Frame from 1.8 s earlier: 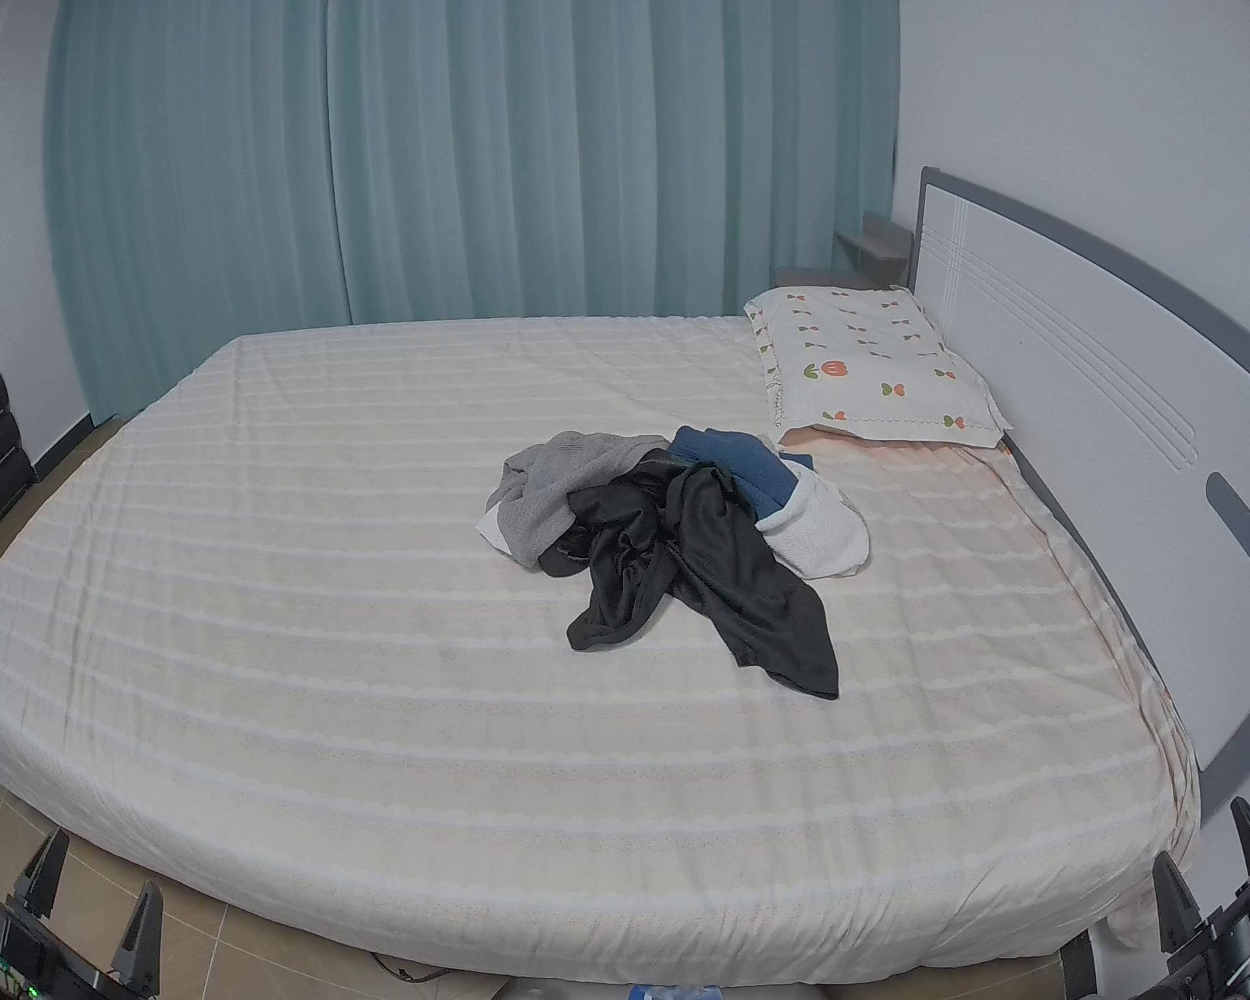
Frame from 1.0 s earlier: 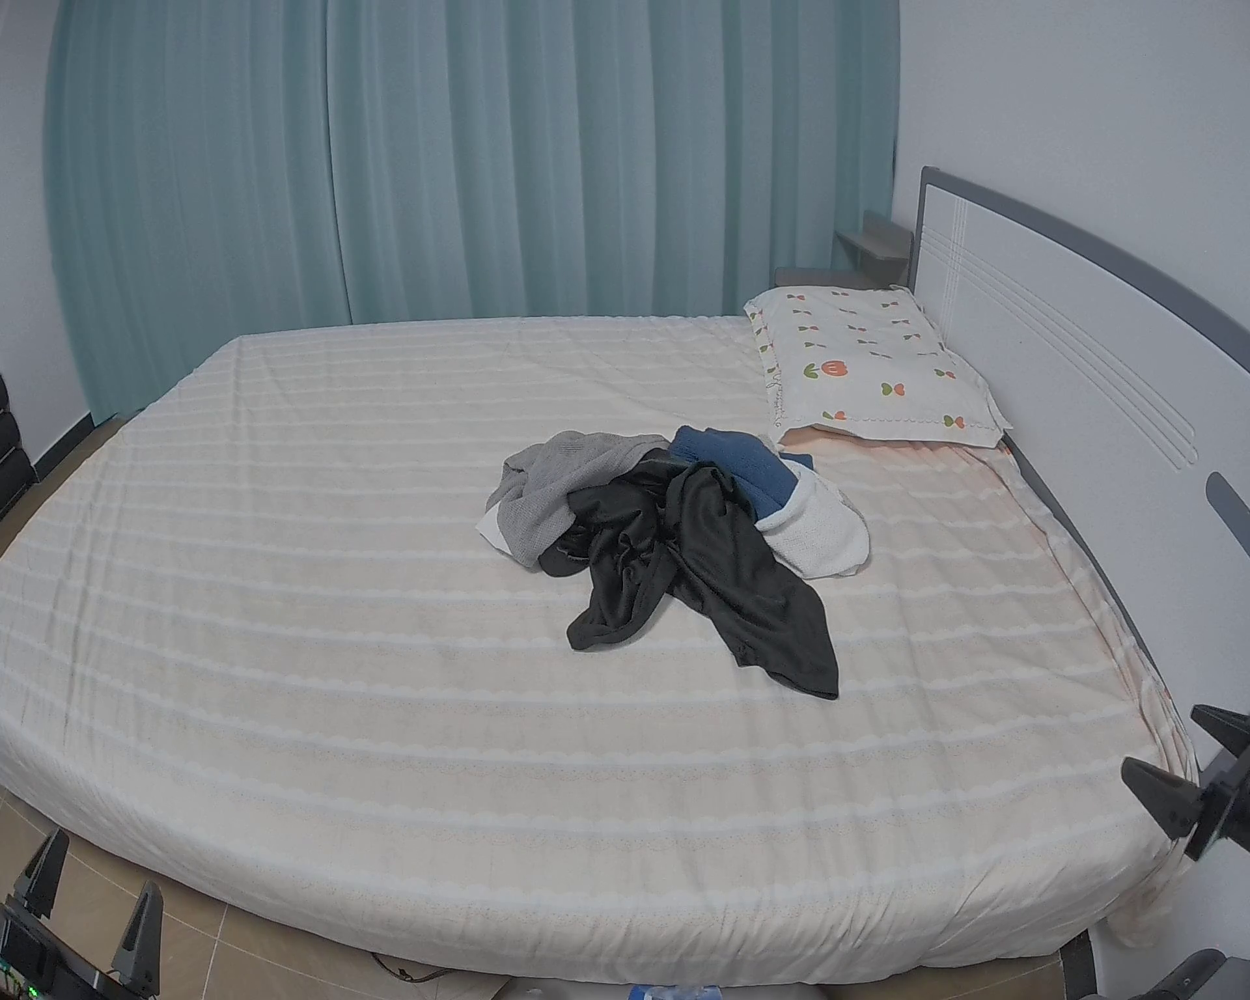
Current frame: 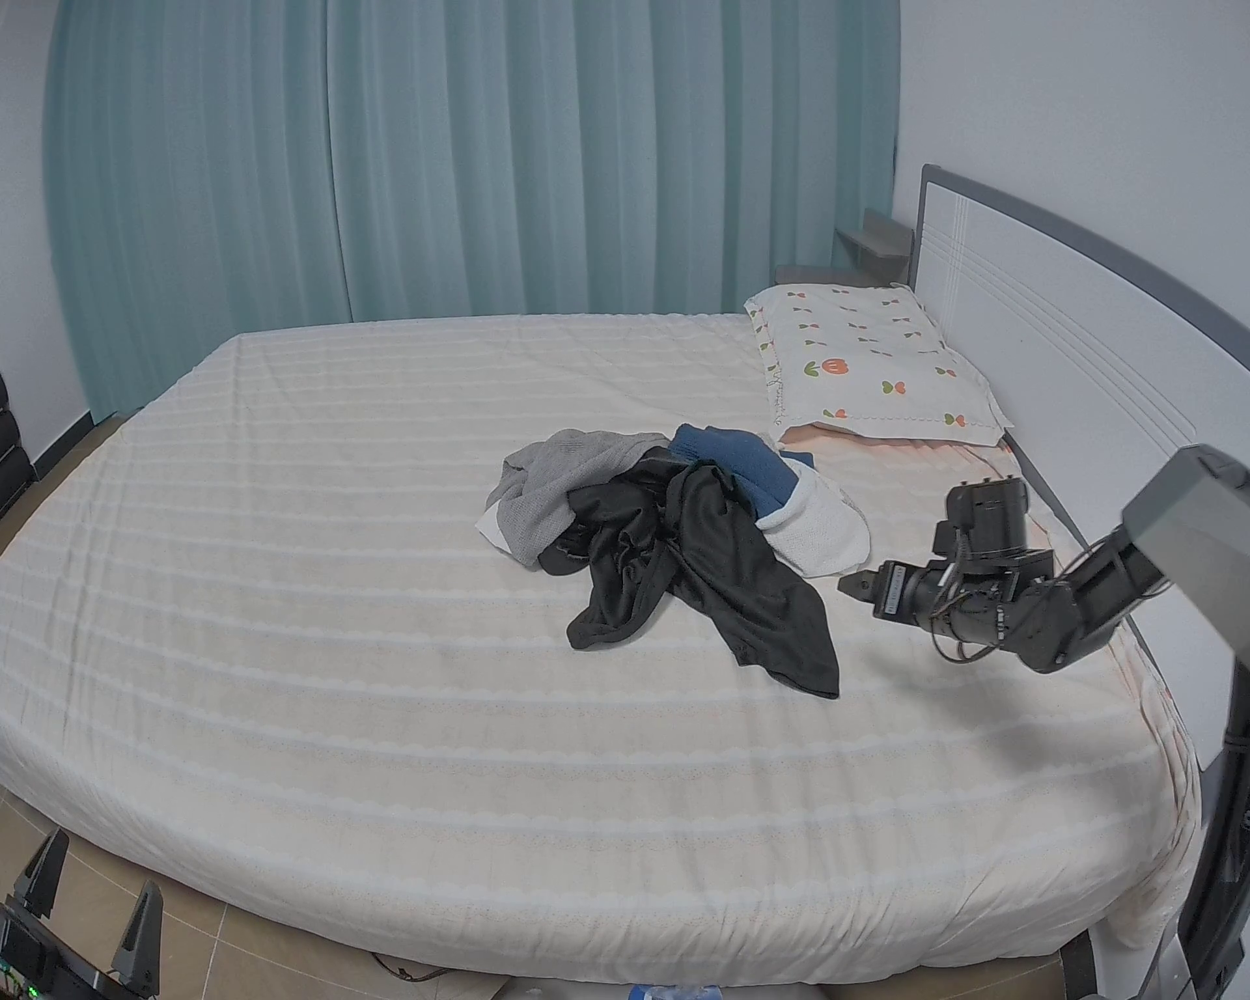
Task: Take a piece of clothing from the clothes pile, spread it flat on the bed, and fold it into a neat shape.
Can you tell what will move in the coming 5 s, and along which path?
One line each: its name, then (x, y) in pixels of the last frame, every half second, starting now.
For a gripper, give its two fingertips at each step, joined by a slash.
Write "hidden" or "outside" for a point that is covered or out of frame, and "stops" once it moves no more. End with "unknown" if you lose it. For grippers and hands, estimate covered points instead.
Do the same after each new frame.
black T-shirt: (699, 570) (699, 570) (699, 570) (704, 577) (713, 583) (753, 577) (777, 578) (783, 576) (786, 572) (787, 583) (785, 592)
robot's left gripper: (66, 834)/(153, 884) (66, 834)/(153, 884) (66, 834)/(153, 884) (66, 834)/(153, 884) (66, 834)/(153, 884) (67, 831)/(160, 891) (38, 796)/(120, 862) (97, 729)/(176, 788) (286, 713)/(379, 749) (447, 702)/(541, 729) (532, 684)/(614, 717)
robot's right gripper: (845, 575)/(919, 593) (791, 604)/(861, 623) (773, 624)/(830, 638) (799, 634)/(803, 636) (825, 635)/(829, 637) (879, 538)/(882, 541) (908, 465)/(911, 469) (899, 418)/(901, 422) (897, 406)/(900, 410) (911, 421)/(913, 425) (912, 426)/(915, 430)

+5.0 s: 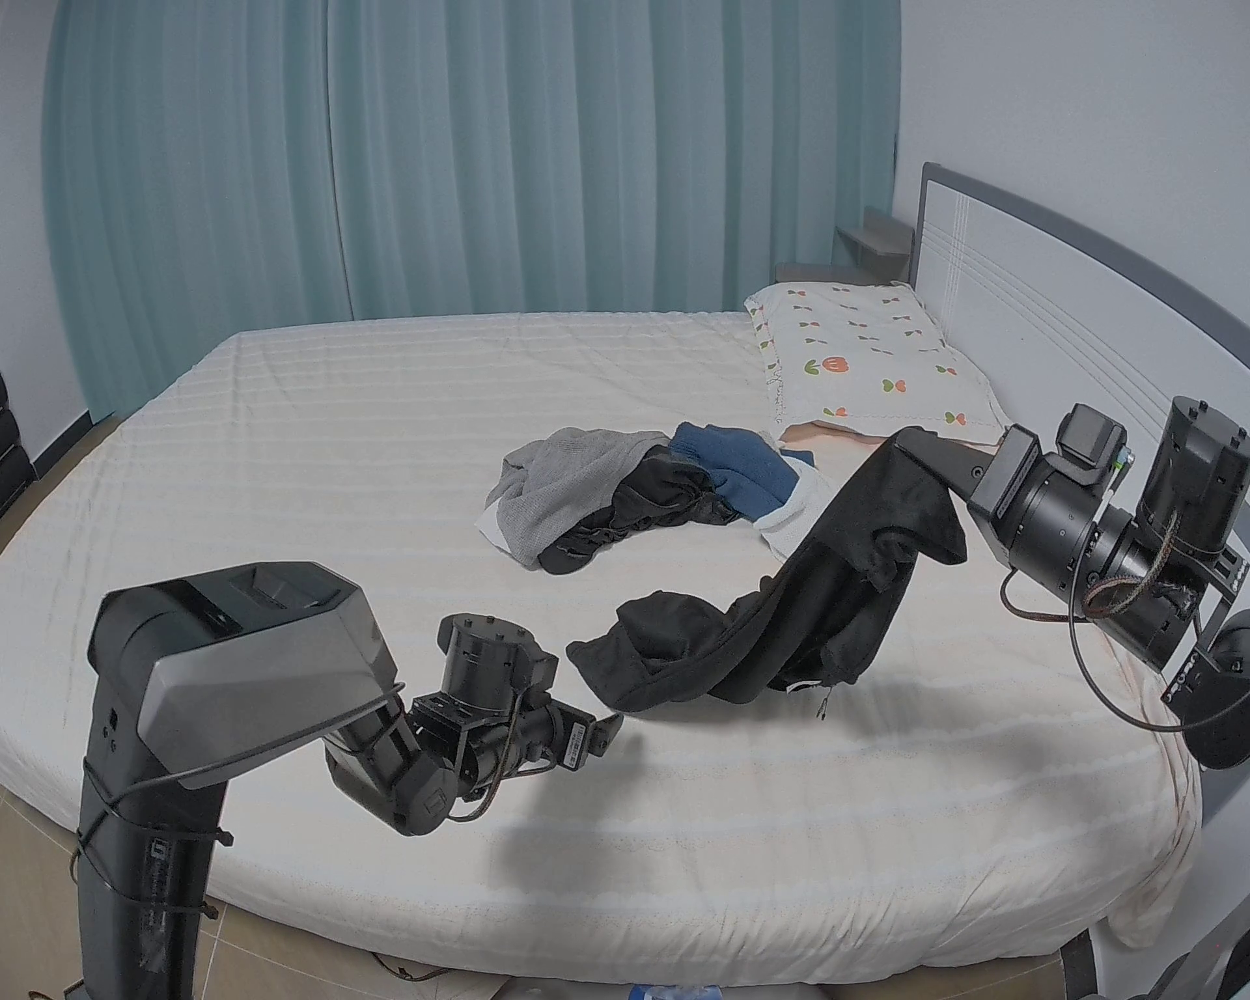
black T-shirt: (785, 592) (789, 581) (791, 577) (789, 593) (773, 617) (741, 631) (709, 646) (703, 638) (703, 625) (701, 614) (699, 605)
robot's left gripper: (532, 684)/(614, 717) (558, 658)/(638, 688) (570, 661)/(649, 688) (609, 670)/(614, 670) (566, 564)/(571, 562) (483, 452)/(488, 448) (482, 585)/(486, 581) (485, 619)/(489, 615) (474, 602)/(477, 597) (459, 579)/(462, 574) (440, 562)/(443, 558)
robot's right gripper: (912, 426)/(915, 430) (915, 404)/(917, 409) (914, 400)/(917, 404) (915, 414)/(917, 418) (868, 423)/(871, 427) (878, 323)/(882, 327) (860, 524)/(863, 527) (859, 554)/(862, 557) (872, 540)/(876, 544) (877, 513)/(881, 516) (878, 484)/(882, 487)

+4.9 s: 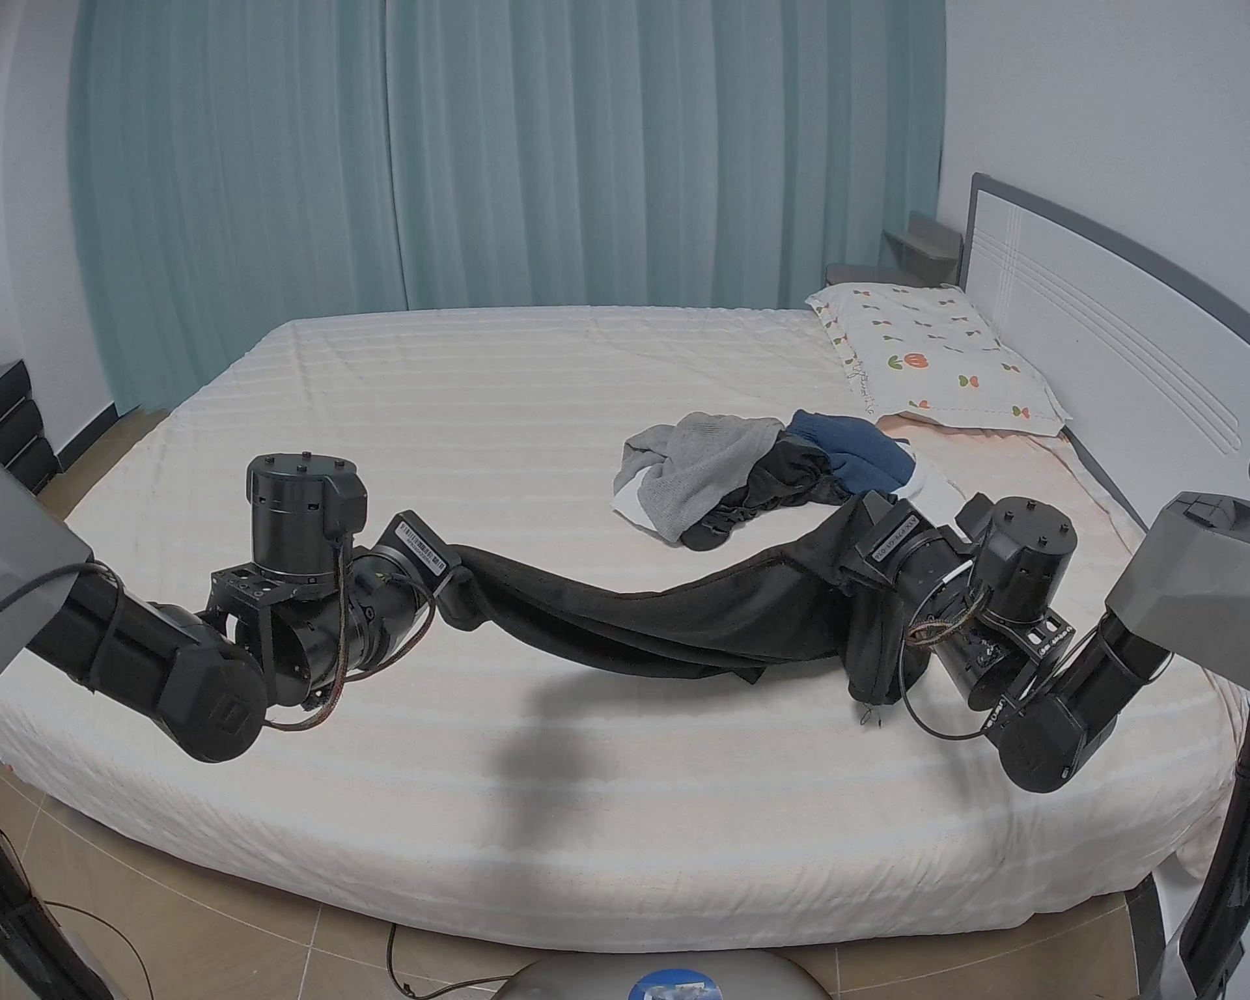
black T-shirt: (699, 605) (698, 604) (697, 603) (693, 614) (689, 625) (693, 616) (699, 581) (695, 488) (689, 533) (684, 566) (682, 600)
robot's left gripper: (443, 565)/(446, 561) (429, 549)/(432, 545) (417, 537)/(420, 532) (406, 529)/(410, 524) (401, 543)/(404, 538) (410, 575)/(413, 571) (369, 484)/(373, 478) (371, 333)/(375, 327) (438, 374)/(441, 369) (454, 436)/(457, 431) (463, 449)/(466, 444)
robot's right gripper: (877, 490)/(880, 493) (877, 479)/(881, 482) (874, 465)/(878, 469) (866, 460)/(869, 464) (868, 478)/(871, 481) (907, 506)/(910, 509) (986, 390)/(989, 395) (1021, 163)/(1024, 169) (944, 248)/(947, 252) (926, 324)/(930, 328) (913, 352)/(916, 356)

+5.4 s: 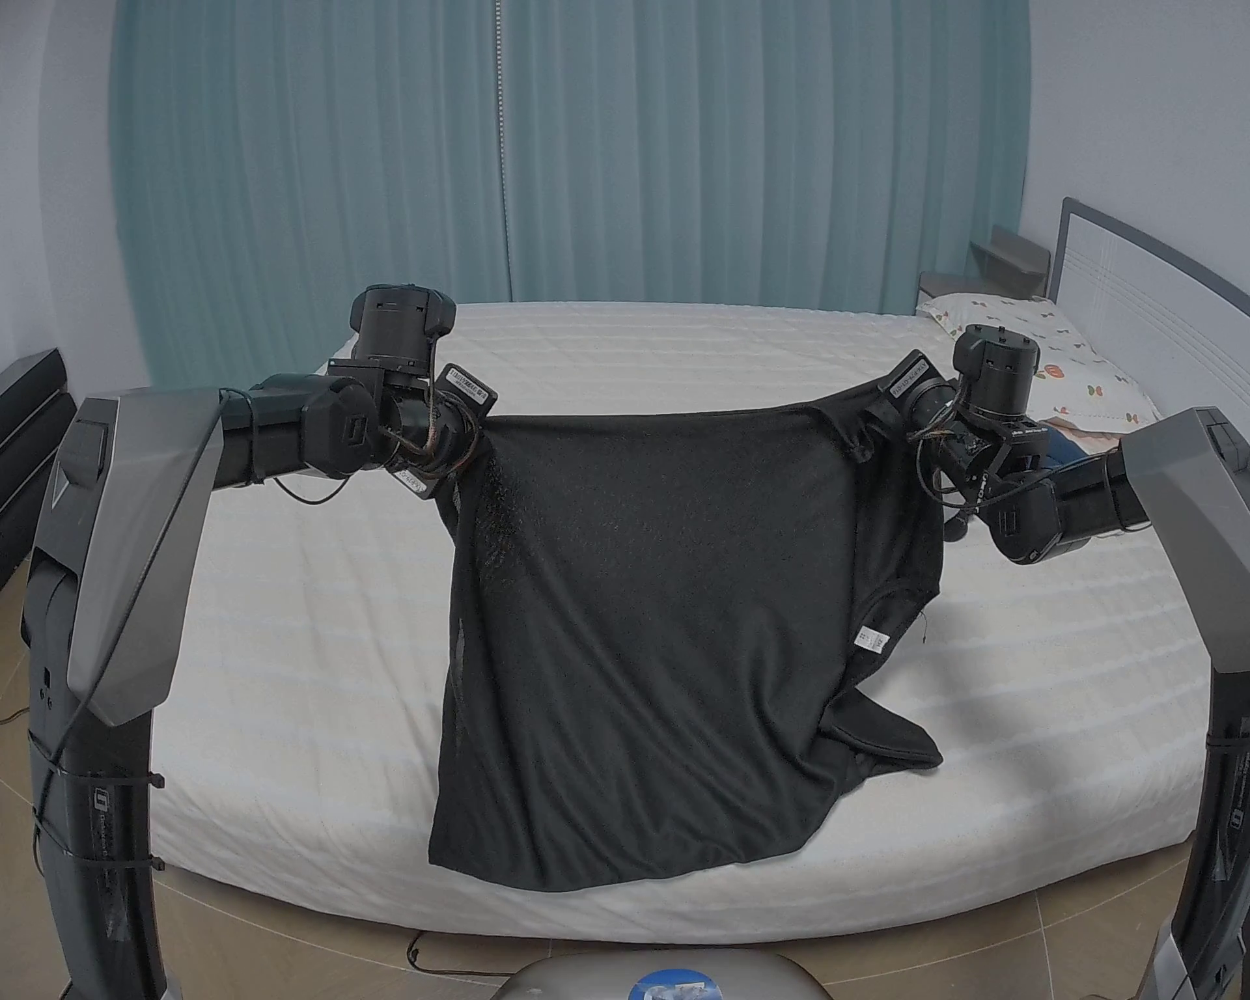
black T-shirt: (682, 635) (682, 678) (674, 718) (674, 725) (674, 724) (674, 723) (674, 695) (674, 686) (674, 684) (674, 678) (672, 673)
robot's left gripper: (469, 439)/(472, 434) (501, 484)/(504, 480) (492, 579)/(542, 516) (476, 605)/(531, 539) (446, 635)/(506, 564) (435, 692)/(494, 619) (422, 770)/(487, 705) (402, 792)/(472, 737) (415, 797)/(463, 761) (404, 763)/(407, 760) (378, 739)/(382, 736)
robot's right gripper: (907, 372)/(911, 375) (894, 429)/(897, 433) (854, 499)/(901, 542) (867, 526)/(922, 575) (885, 564)/(940, 615) (898, 617)/(952, 665) (903, 665)/(958, 710) (909, 670)/(964, 716) (909, 673)/(964, 718) (905, 698)/(962, 738) (874, 677)/(939, 704)

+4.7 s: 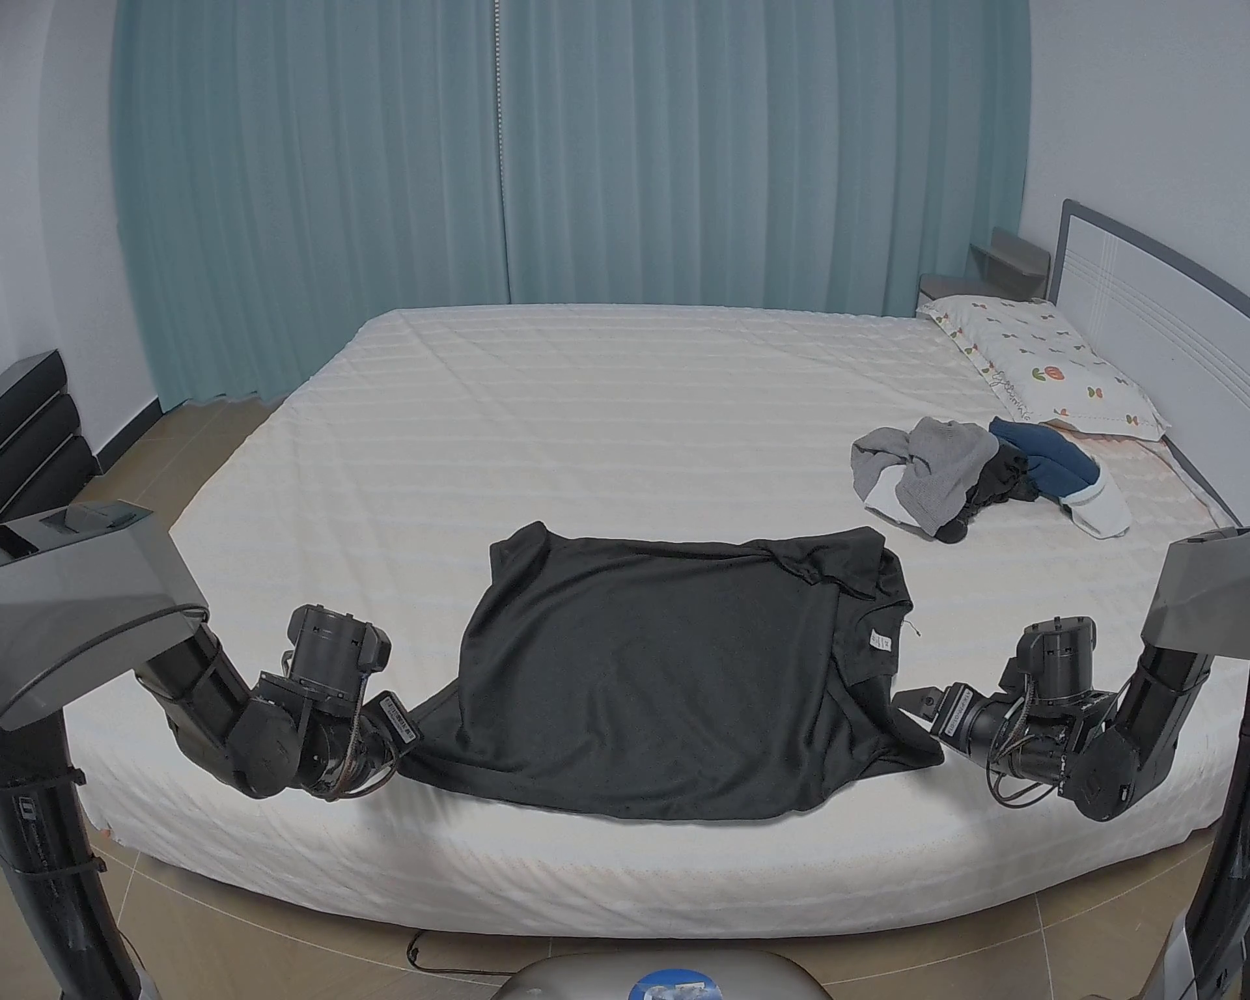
black T-shirt: (674, 674) (671, 673) (668, 668) (662, 660) (660, 656) (660, 656) (660, 656) (666, 659) (680, 671) (687, 689) (689, 700)
robot's left gripper: (388, 748)/(392, 745) (375, 736)/(379, 734) (360, 719)/(364, 715) (354, 716)/(358, 713) (358, 716)/(362, 713) (360, 724)/(364, 721) (360, 729)/(364, 726) (361, 732)/(364, 729) (361, 753)/(365, 751) (362, 802)/(367, 801) (359, 829)/(387, 822)
robot's right gripper: (899, 691)/(958, 729) (861, 677)/(919, 694) (883, 596)/(887, 598) (886, 564)/(890, 566) (859, 575)/(914, 608) (878, 652)/(931, 685) (848, 686)/(904, 715) (880, 721)/(883, 723) (959, 751)/(962, 752) (996, 800)/(999, 801) (990, 811)/(1000, 813)

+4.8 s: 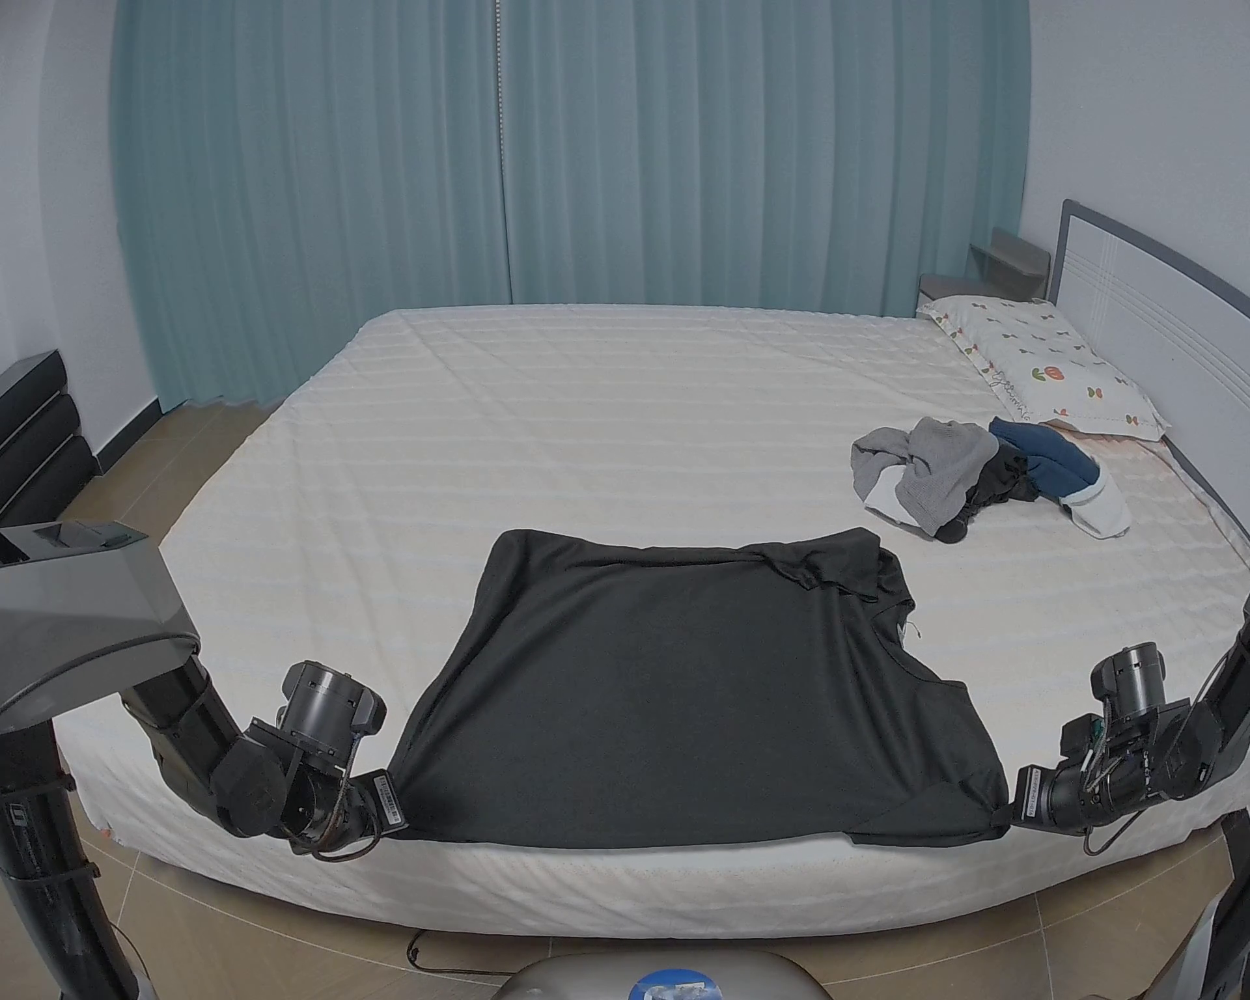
black T-shirt: (689, 699) (688, 701) (687, 703) (685, 705) (685, 705) (664, 720) (664, 744) stops
robot's left gripper: (367, 820)/(371, 819) (336, 828)/(422, 802) (356, 792)/(434, 747) (371, 778)/(443, 723) (381, 779)/(453, 722) (390, 773)/(461, 712) (390, 741)/(458, 675) (388, 656)/(446, 589) (415, 609)/(465, 548) (435, 639)/(485, 582) (454, 608)/(457, 604)
robot's right gripper: (998, 810)/(1002, 811) (958, 759)/(1019, 785) (947, 683)/(995, 732) (931, 692)/(972, 749) (921, 699)/(963, 757) (912, 708)/(955, 765) (895, 703)/(936, 762) (889, 696)/(925, 759) (889, 687)/(920, 752) stops

